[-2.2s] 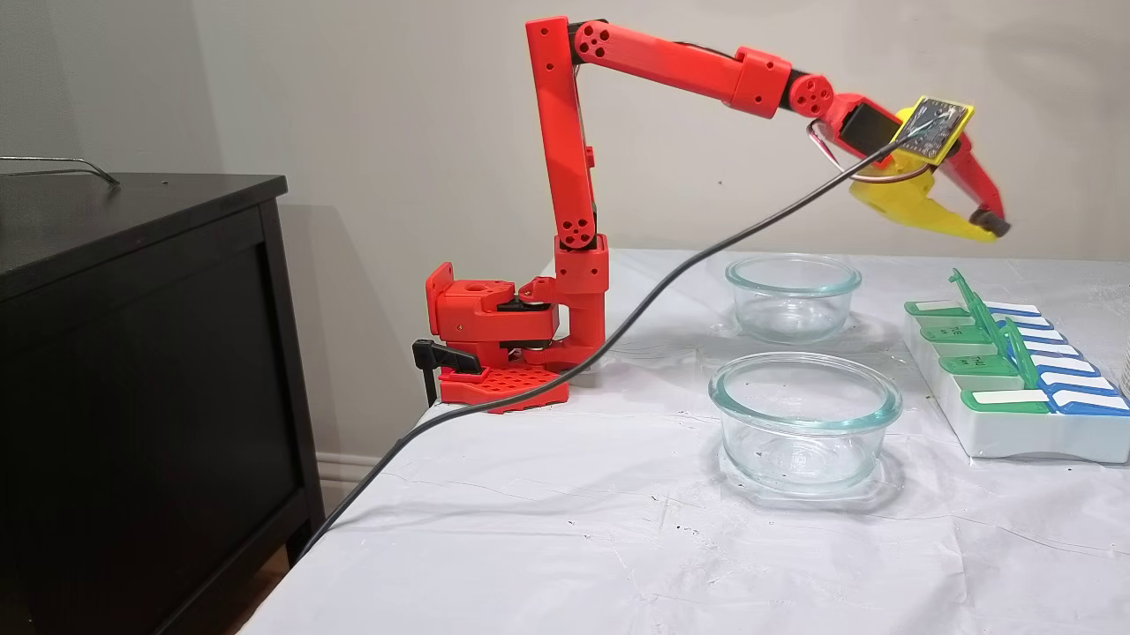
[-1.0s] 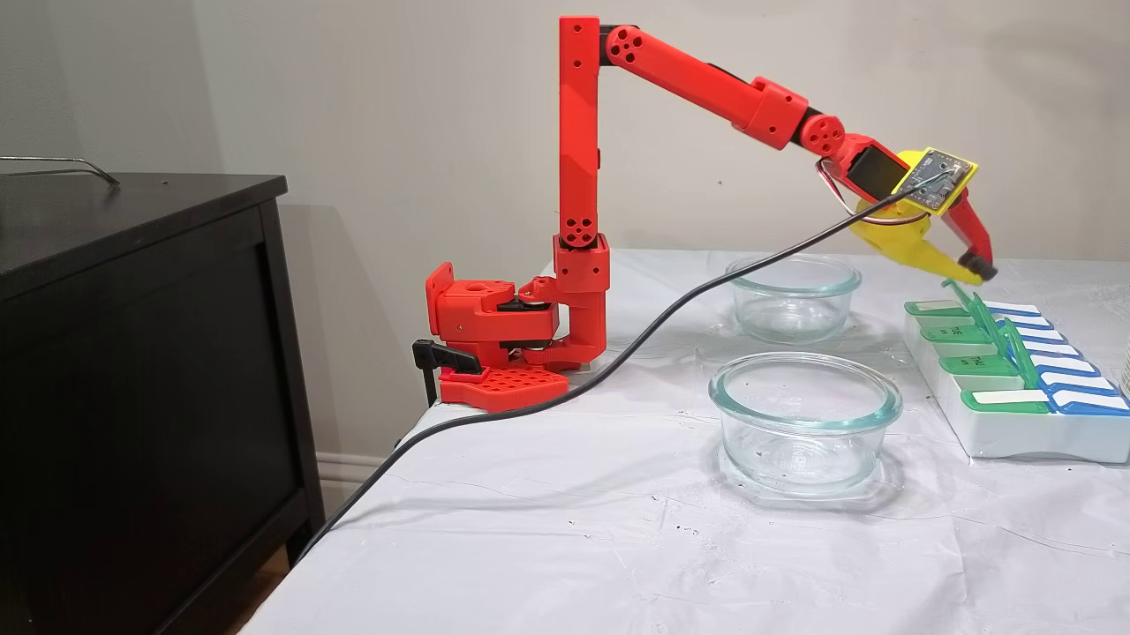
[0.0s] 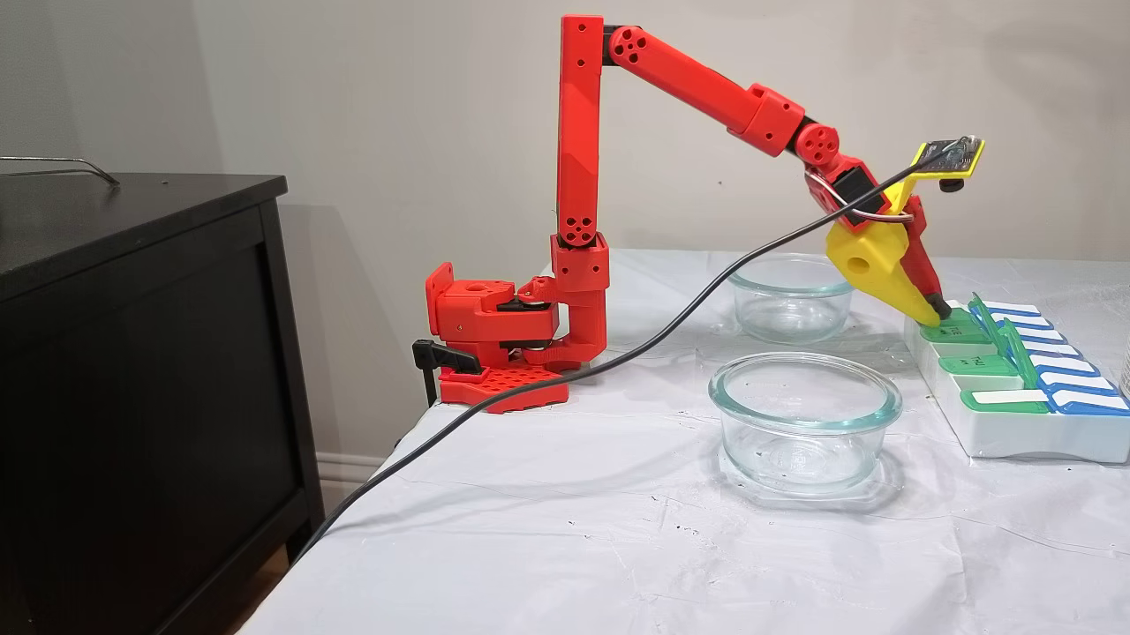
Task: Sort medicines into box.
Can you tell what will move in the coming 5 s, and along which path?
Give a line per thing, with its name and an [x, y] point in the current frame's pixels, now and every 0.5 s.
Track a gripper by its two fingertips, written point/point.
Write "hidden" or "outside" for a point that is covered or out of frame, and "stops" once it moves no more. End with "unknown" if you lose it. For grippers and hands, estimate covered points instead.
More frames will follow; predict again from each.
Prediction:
green pill box lid: [987, 321] [987, 321] [987, 321] [987, 321] [987, 321] [983, 323] [976, 326] [982, 325] [983, 325] [981, 326] [969, 339]
red and yellow gripper: [936, 325]/[948, 316] [932, 325]/[941, 316] [925, 325]/[934, 316] [969, 291]/[980, 282] [998, 286]/[1012, 279] [978, 310]/[992, 303] [943, 321]/[957, 315] [982, 269]/[997, 262] [994, 294]/[1010, 287] [983, 320]/[996, 312] [962, 336]/[975, 328]

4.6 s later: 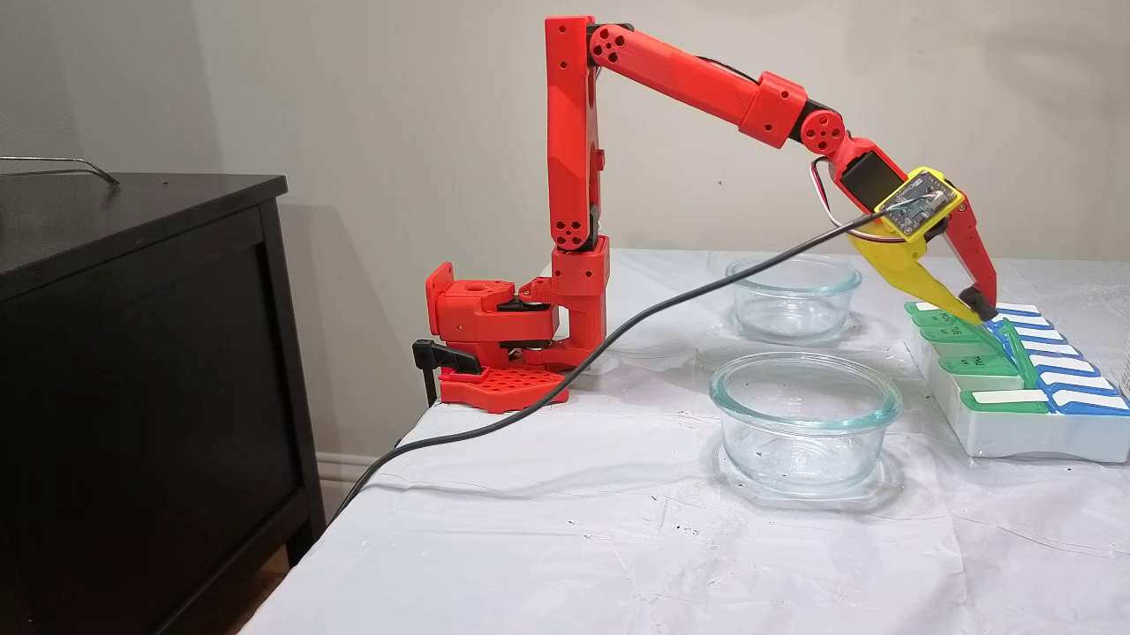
green pill box lid: [980, 326] [966, 342] stops
green pill box lid: [1019, 353] [1019, 353] [1019, 353] [1020, 353] [1022, 353] [1017, 354] [1009, 359] [1000, 369] [991, 379] stops
red and yellow gripper: [980, 325]/[992, 316] [957, 339]/[971, 332] [971, 340]/[983, 333] [1004, 300]/[1020, 293] [1019, 326]/[1040, 319] [1050, 327]/[1065, 316] [1023, 347]/[1038, 337] [1004, 363]/[1020, 354] [992, 379]/[1008, 370] [983, 390]/[999, 379] [992, 390]/[1006, 376]

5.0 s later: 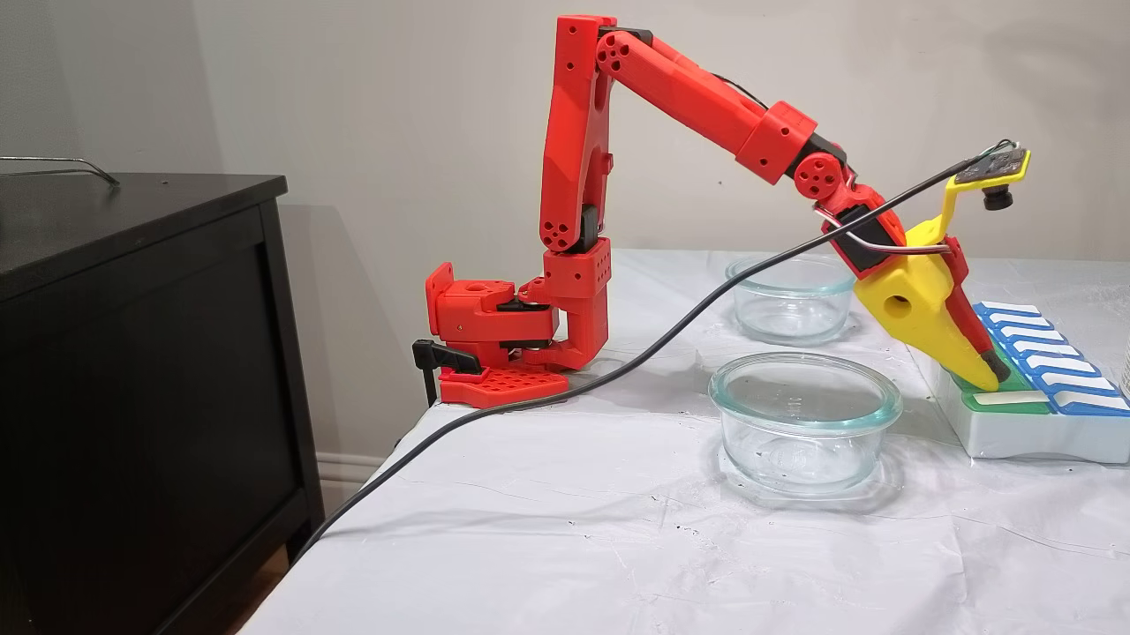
red and yellow gripper: [992, 390]/[1006, 376] [988, 391]/[995, 378] [972, 390]/[979, 379] [971, 391]/[982, 379] [906, 374]/[919, 364] [793, 344]/[807, 339] [715, 370]/[729, 366] [685, 381]/[700, 377] stops

